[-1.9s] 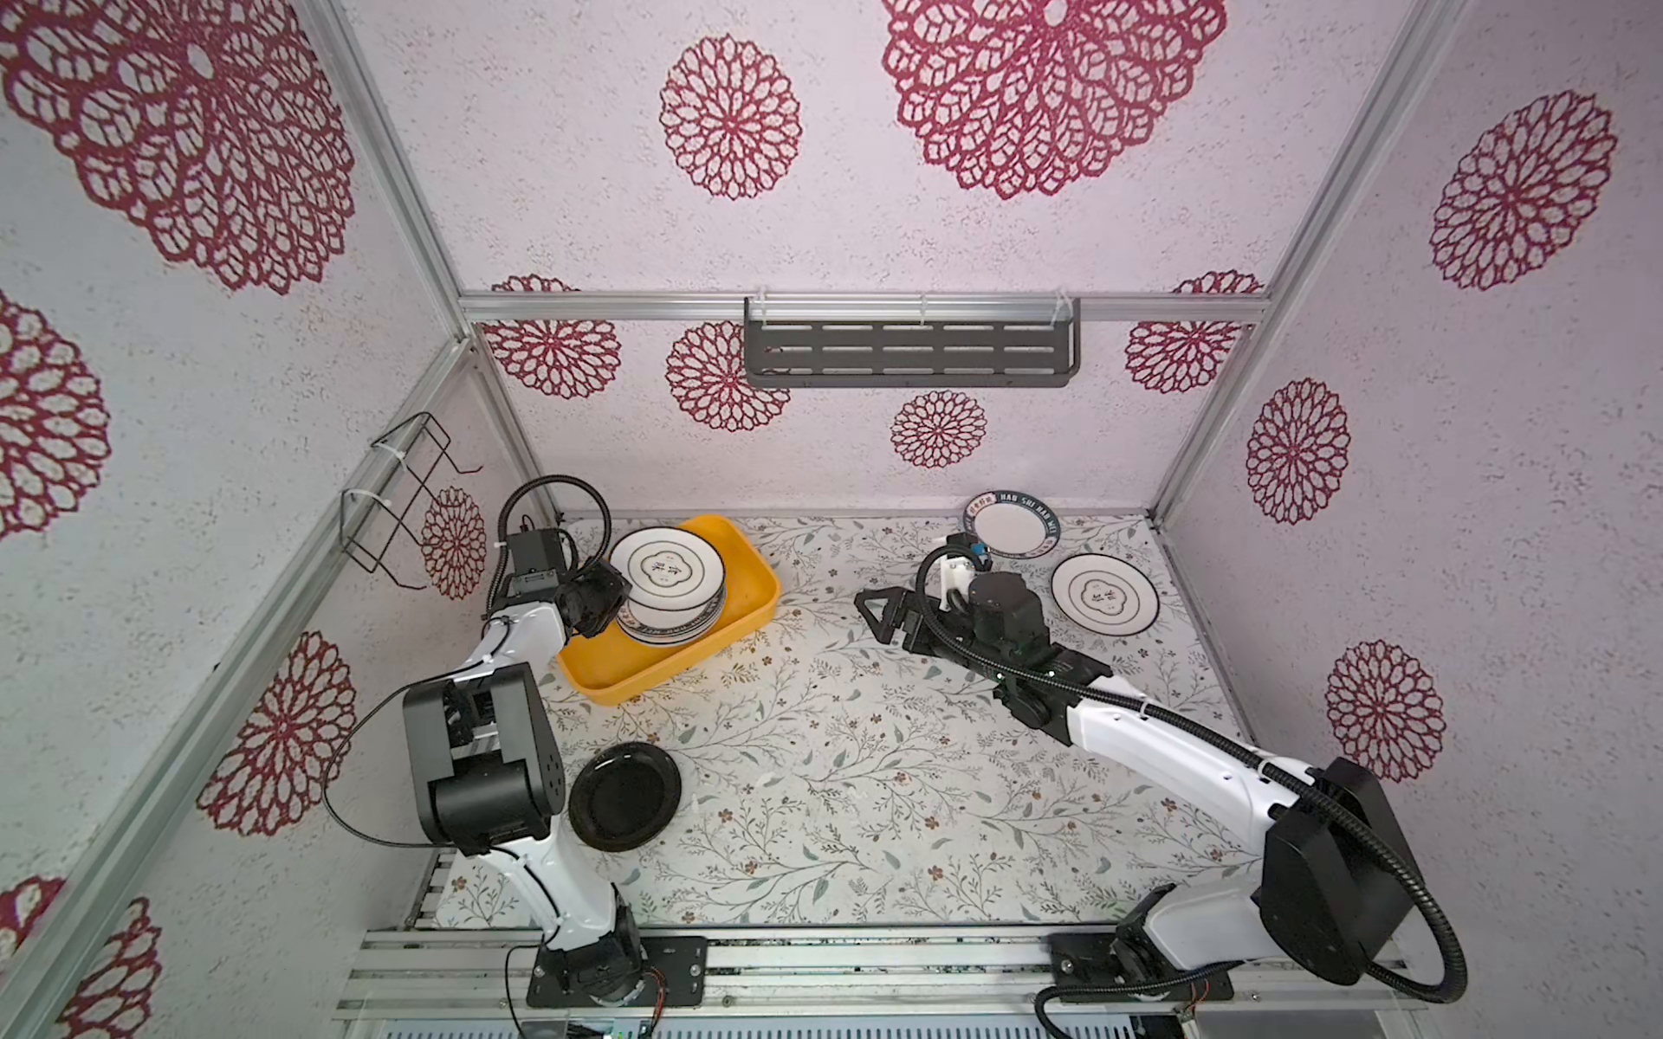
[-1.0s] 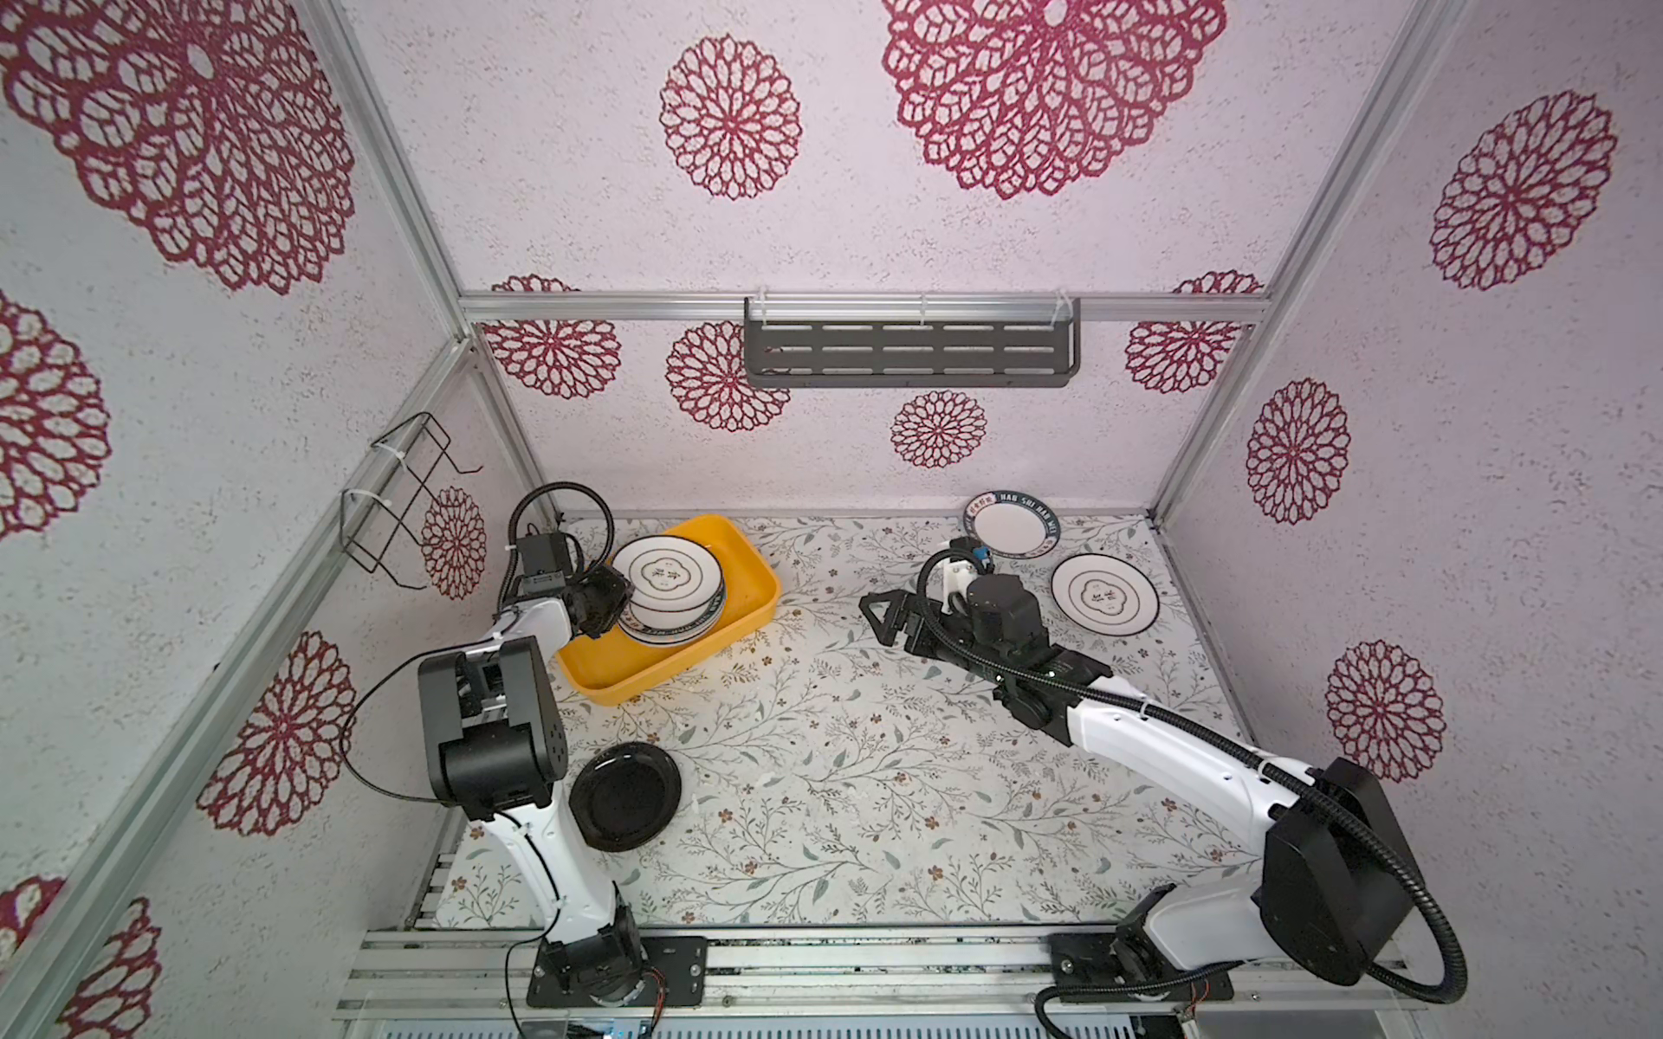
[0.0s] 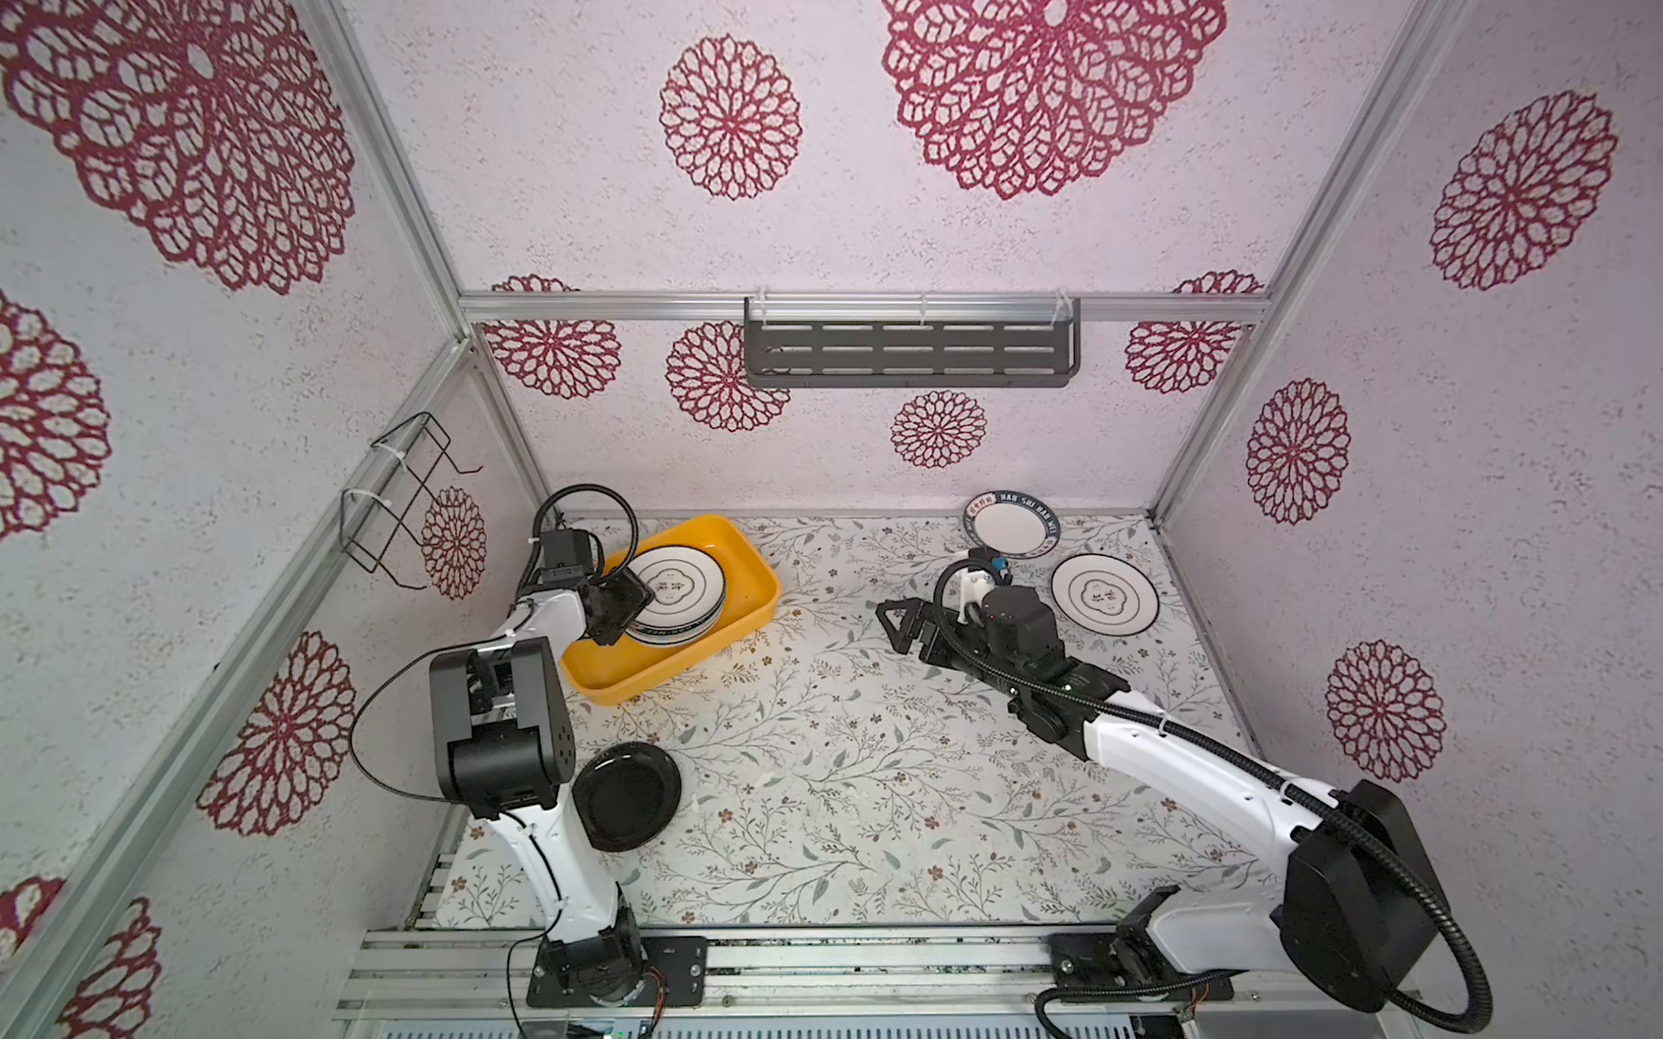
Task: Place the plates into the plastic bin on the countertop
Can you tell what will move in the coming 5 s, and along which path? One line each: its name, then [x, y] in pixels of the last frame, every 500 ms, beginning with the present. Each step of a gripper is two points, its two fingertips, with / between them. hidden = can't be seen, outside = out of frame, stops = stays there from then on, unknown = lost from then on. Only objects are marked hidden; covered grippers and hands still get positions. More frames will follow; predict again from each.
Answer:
plate with green lettered rim: [1011, 522] [1011, 522] [1011, 522] [1011, 522] [1011, 522] [1011, 522] [1011, 521] [1011, 519] [1011, 518] [1008, 526] [960, 551]
left gripper: [642, 579]/[652, 597] [639, 569]/[657, 592] [663, 558]/[678, 586] [699, 551]/[709, 582] [768, 552]/[764, 590] [824, 563]/[814, 600] [843, 567]/[834, 604] [840, 563]/[833, 601] [838, 560]/[832, 598] [834, 565]/[828, 604] [805, 577]/[798, 614]
right gripper: [876, 608]/[897, 649] [897, 613]/[917, 657] [924, 618]/[939, 661] [954, 621]/[961, 662] [994, 590]/[995, 620] [1006, 558]/[1007, 578] [1008, 545]/[1010, 562] [1013, 545]/[1014, 560] [1017, 545]/[1017, 557] [1015, 556]/[1015, 567] [978, 584]/[979, 594]

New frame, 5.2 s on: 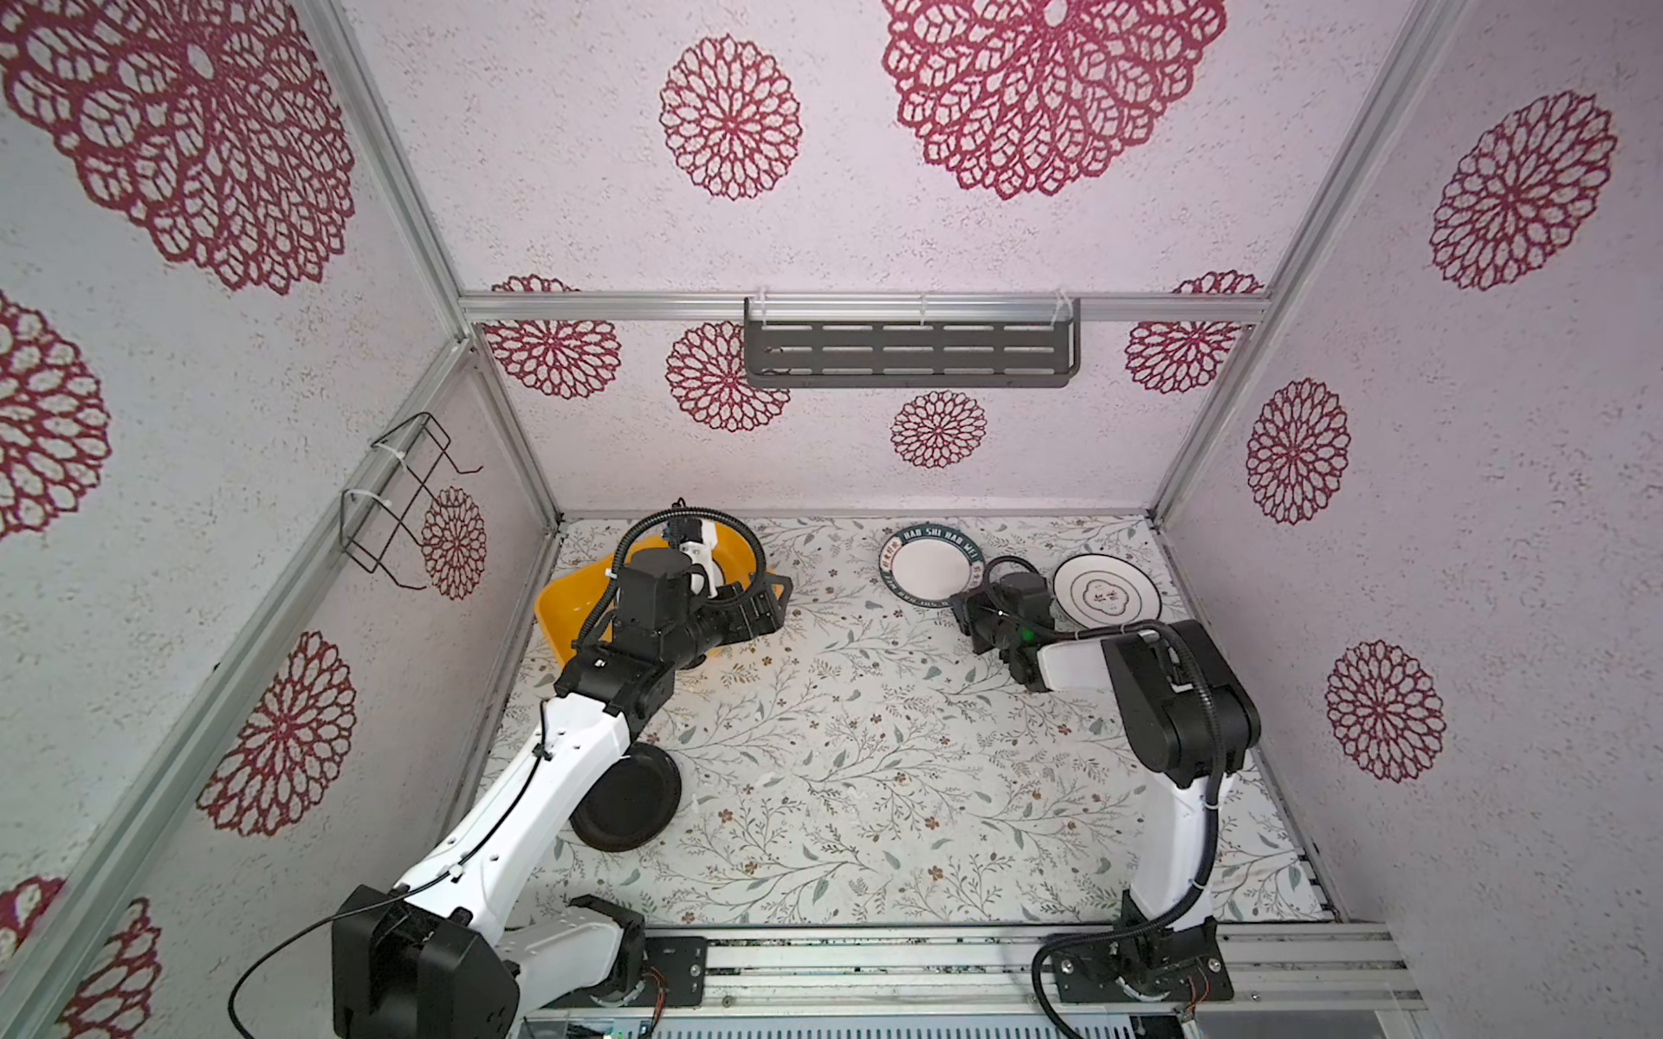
plate with green lettered rim: [930, 564] [837, 587] [777, 597] [766, 605] [765, 605] [759, 605] [717, 589] [682, 580] [671, 583] stops
left gripper: [787, 582]/[780, 618] [746, 587]/[738, 618] [730, 595]/[725, 616] [720, 608]/[717, 618] [720, 608]/[717, 618] [715, 608]/[712, 618] [677, 602]/[674, 612] [647, 598]/[644, 608] stops
right gripper: [954, 597]/[956, 608] [881, 608]/[883, 618] [829, 608]/[831, 618] [821, 610]/[824, 621] [811, 597]/[827, 622] [806, 590]/[831, 625] [837, 573]/[865, 607] [861, 569]/[892, 605] stops

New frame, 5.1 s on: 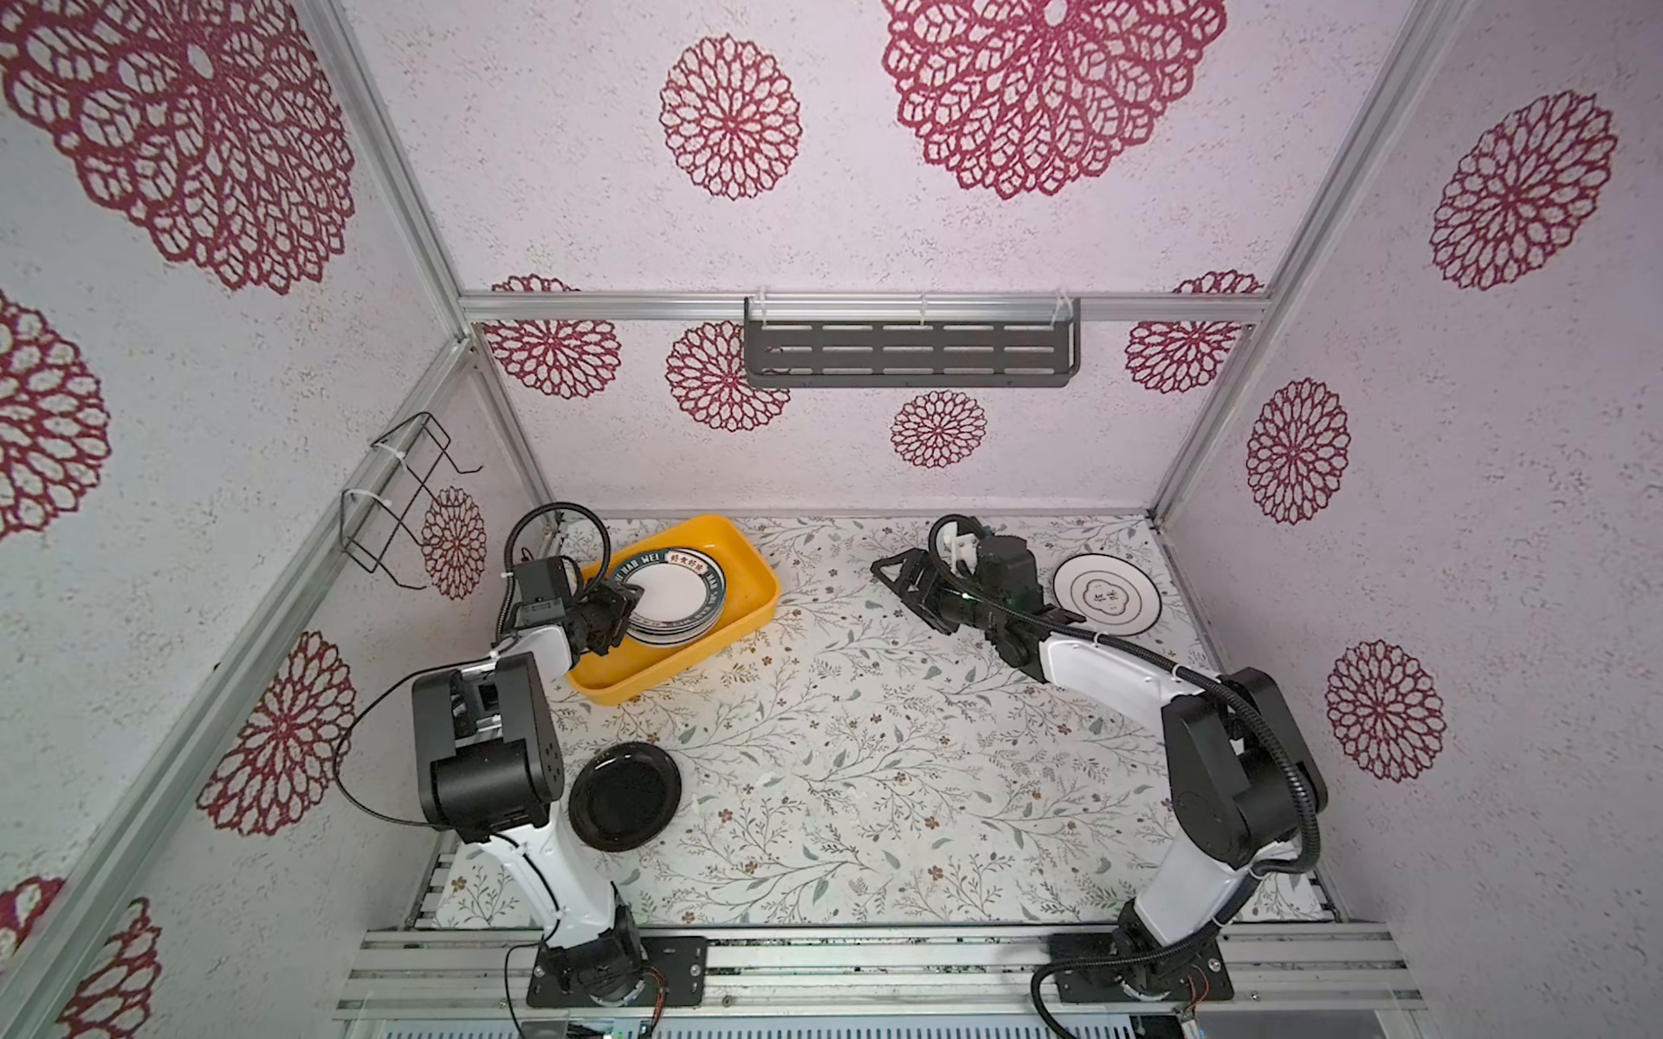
left gripper: [642, 592]/[634, 616] [642, 584]/[626, 618] [639, 582]/[624, 618] [639, 574]/[624, 610] [642, 566]/[650, 590] [645, 564]/[659, 590] [648, 558]/[664, 584] [661, 545]/[676, 573] [734, 544]/[737, 580] [852, 564]/[836, 608] [952, 606]/[932, 639]
right gripper: [870, 566]/[902, 603] [873, 566]/[904, 603] [876, 569]/[907, 603] [876, 569]/[907, 603] [878, 571]/[909, 605] [884, 579]/[915, 613] [894, 578]/[921, 612] [929, 587]/[948, 621] [1015, 619]/[1020, 650] [1112, 650]/[1111, 674] [1118, 655]/[1125, 684]

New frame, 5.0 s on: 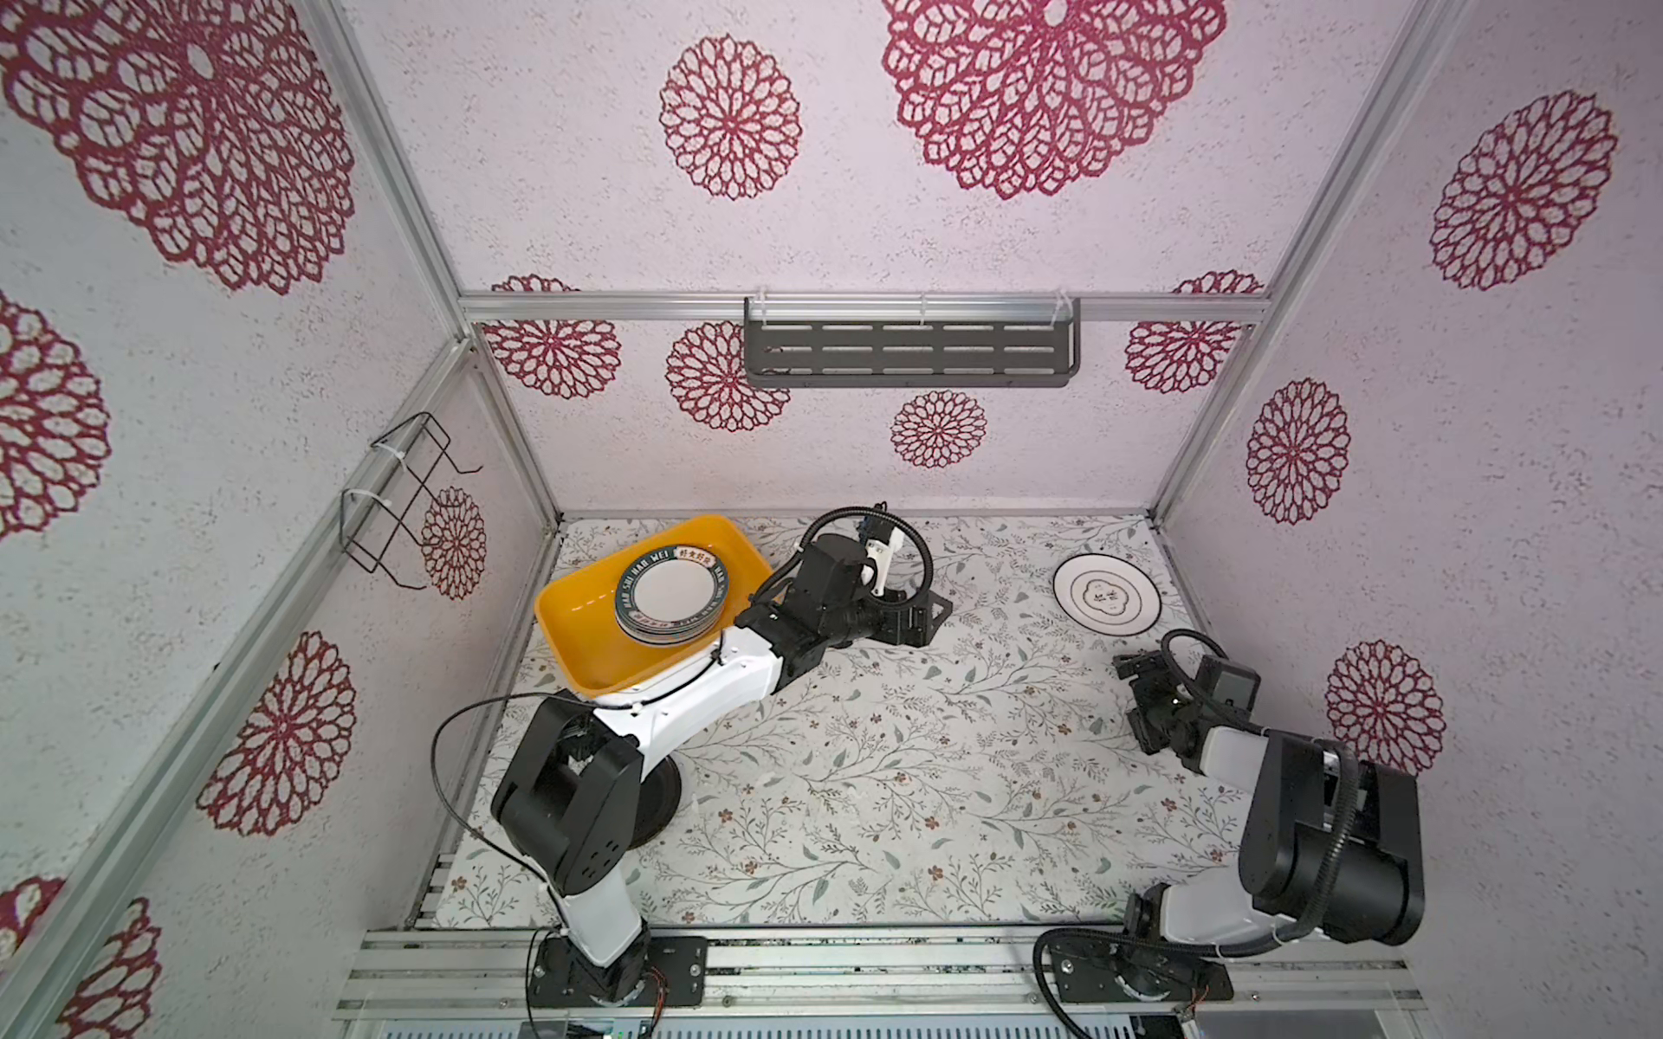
white plate with thin dark rim: [1104, 592] [1104, 592] [1104, 592] [1104, 592] [1097, 592] [1002, 558] [906, 556] [877, 566] [865, 573] [860, 579] [858, 587]
left gripper: [951, 605]/[930, 639] [968, 613]/[950, 646] [955, 611]/[939, 644] [946, 610]/[931, 647] [936, 610]/[923, 649] [885, 598]/[876, 632] [837, 580]/[825, 617] [824, 583]/[811, 612] [817, 586]/[808, 604] stops
right gripper: [1117, 657]/[1125, 686] [1122, 626]/[1123, 664] [1120, 626]/[1120, 648] [1120, 631]/[1120, 642] [1108, 636]/[1108, 646] [1029, 600]/[1029, 610] [954, 583]/[954, 593] [930, 586]/[930, 596] [920, 590]/[920, 600] [911, 586]/[917, 603] [902, 575]/[927, 607]

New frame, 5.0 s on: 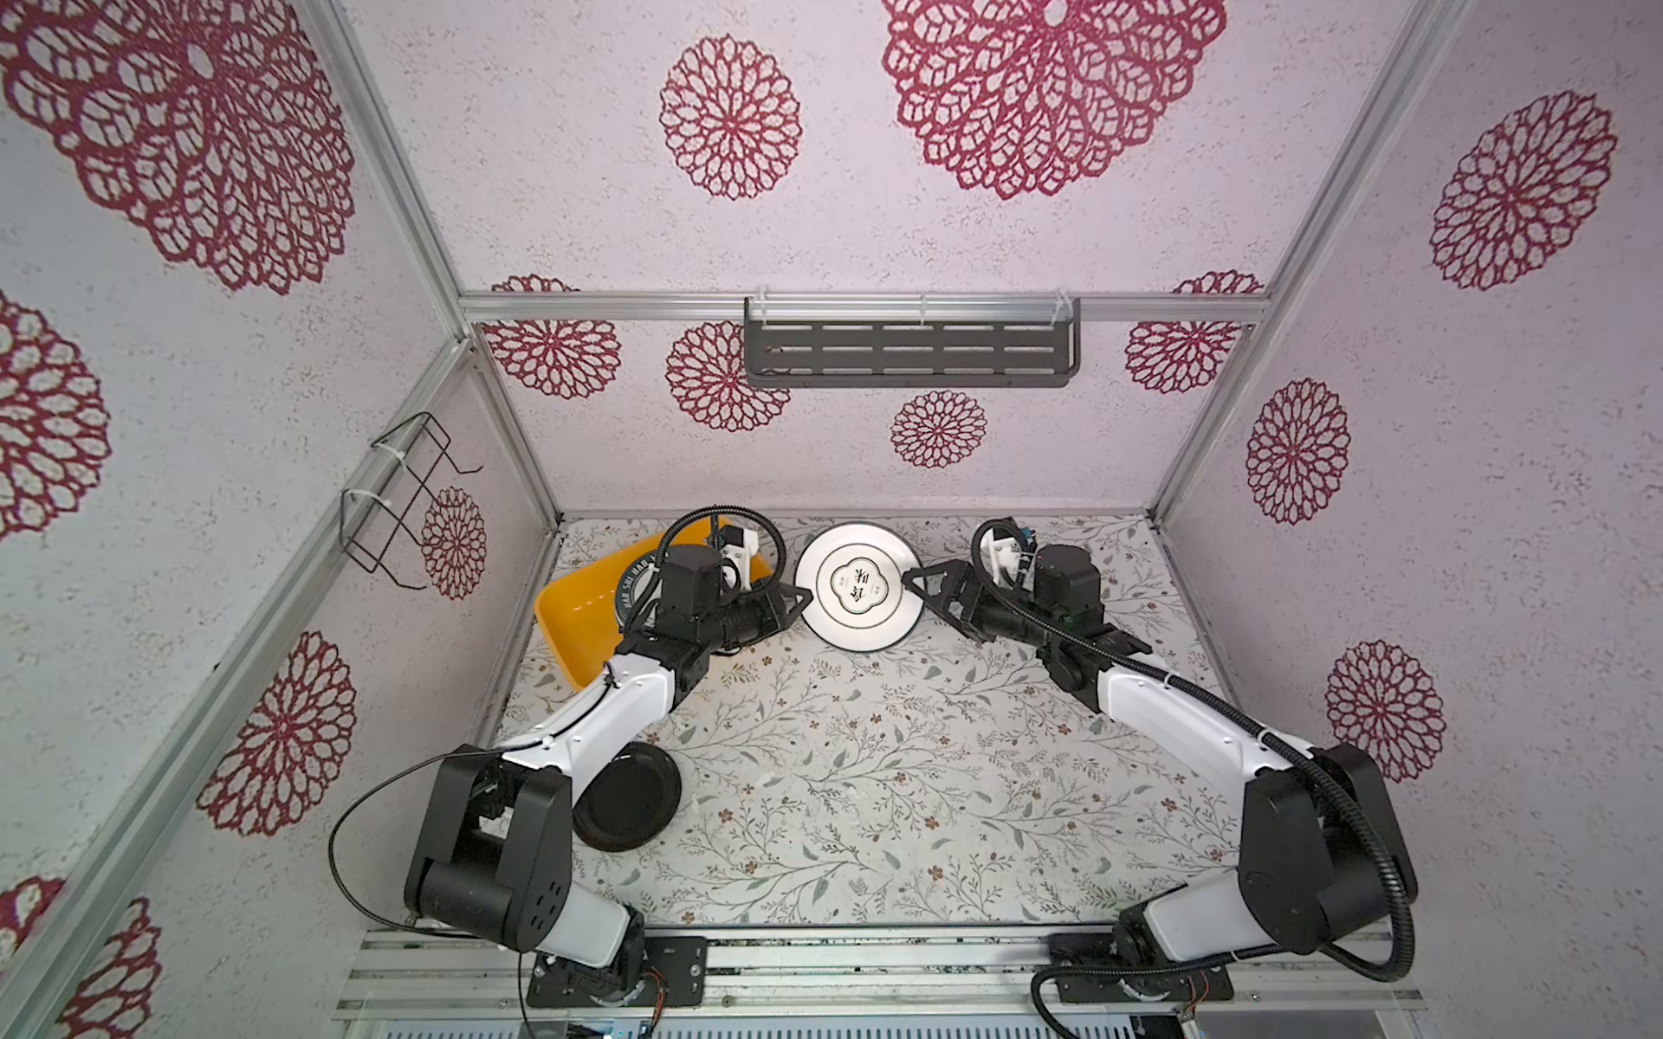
white plate with thin dark rim: [857, 587] [844, 582] [777, 556] [715, 573] [665, 587] stops
left gripper: [811, 595]/[806, 605] [798, 590]/[793, 600] [733, 571]/[730, 582] [676, 593]/[674, 603] [632, 609]/[629, 620] [634, 605]/[632, 615] [637, 600]/[634, 610] [642, 590]/[634, 610] [644, 577]/[642, 603] [637, 586]/[648, 609] [618, 610]/[634, 634]
right gripper: [902, 574]/[928, 608] [912, 574]/[935, 608] [902, 564]/[925, 597] [835, 574]/[863, 608] [779, 584]/[811, 618] [765, 597]/[799, 628] [751, 610]/[787, 639] [751, 610]/[787, 639] [754, 616]/[790, 644] [775, 615]/[806, 649] [787, 623]/[819, 657]

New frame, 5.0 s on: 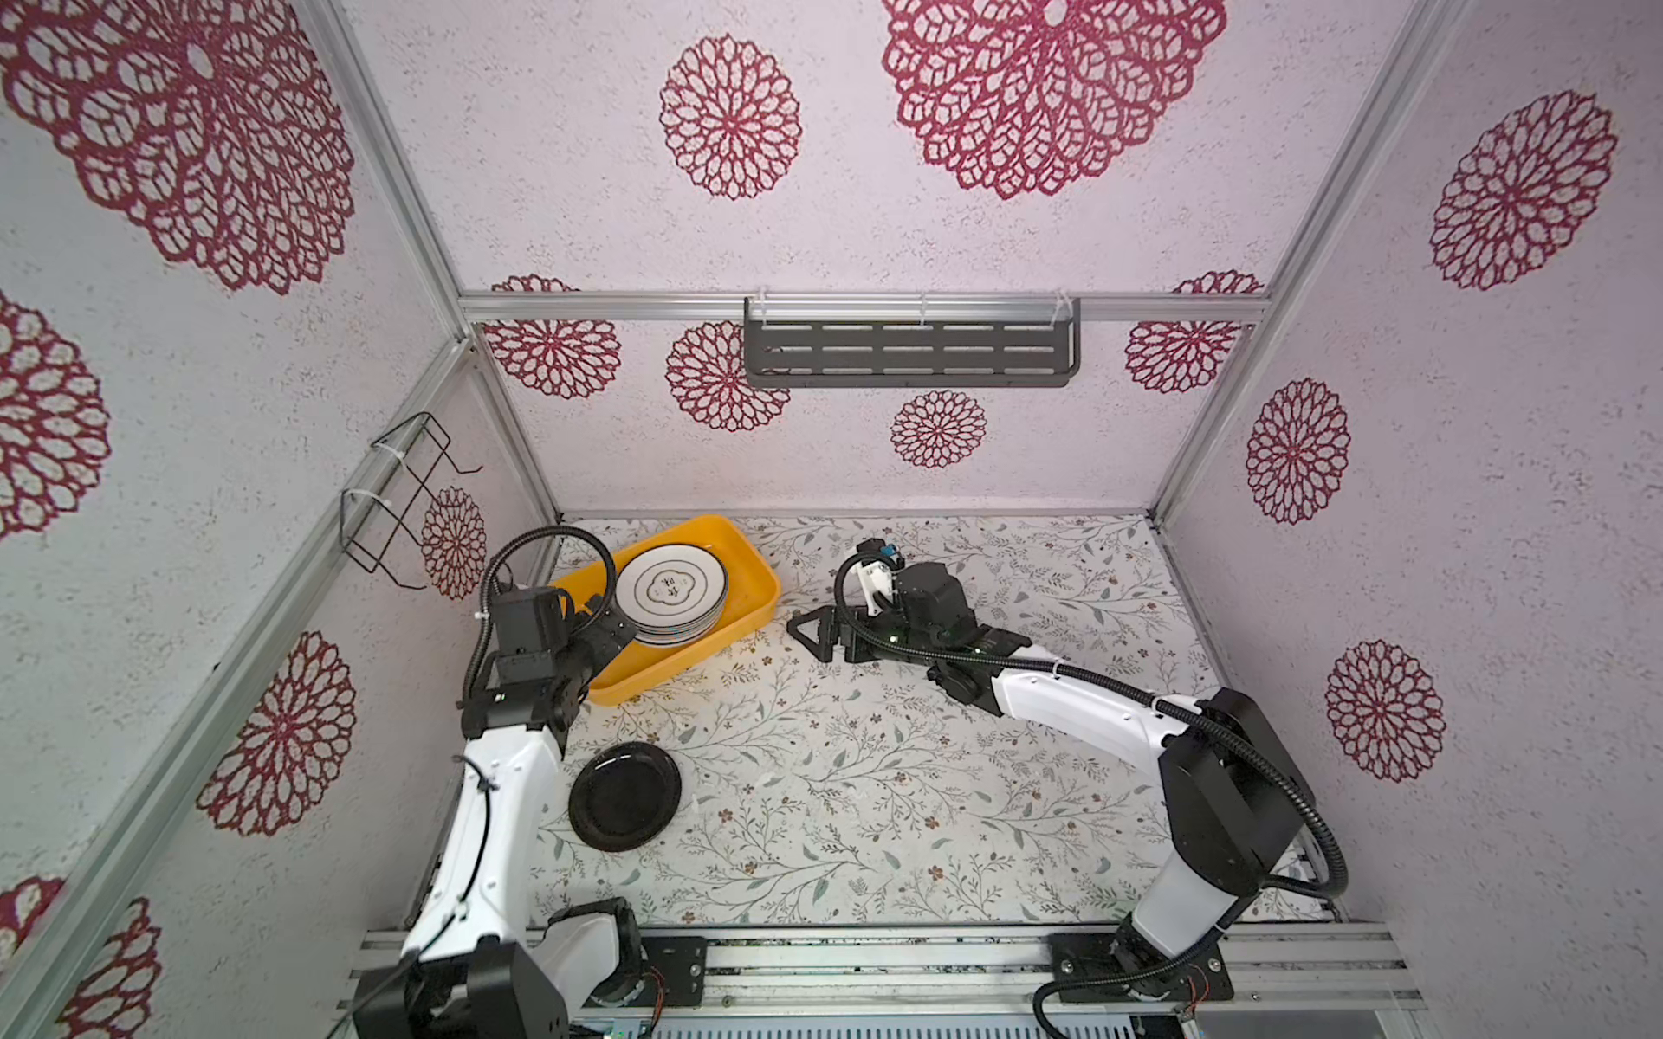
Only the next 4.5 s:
black plate: [624, 795] [624, 795] [624, 795] [653, 768] [691, 733] [717, 713] [739, 688] [773, 643] [790, 613] [763, 589]
left gripper: [618, 610]/[634, 634] [603, 714]/[612, 738] [615, 756]/[612, 777] [642, 750]/[638, 766] [666, 738]/[664, 753] [685, 740]/[685, 753] [702, 718]/[702, 730] [730, 667]/[728, 678] [744, 628]/[741, 638] [721, 602]/[720, 612]
right gripper: [787, 623]/[819, 657] [761, 656]/[795, 683] [719, 694]/[753, 715] [724, 696]/[758, 716] [753, 684]/[784, 707] [775, 670]/[804, 696] [797, 643]/[826, 671] [834, 601]/[863, 636] [867, 584]/[891, 624] [883, 592]/[907, 634]

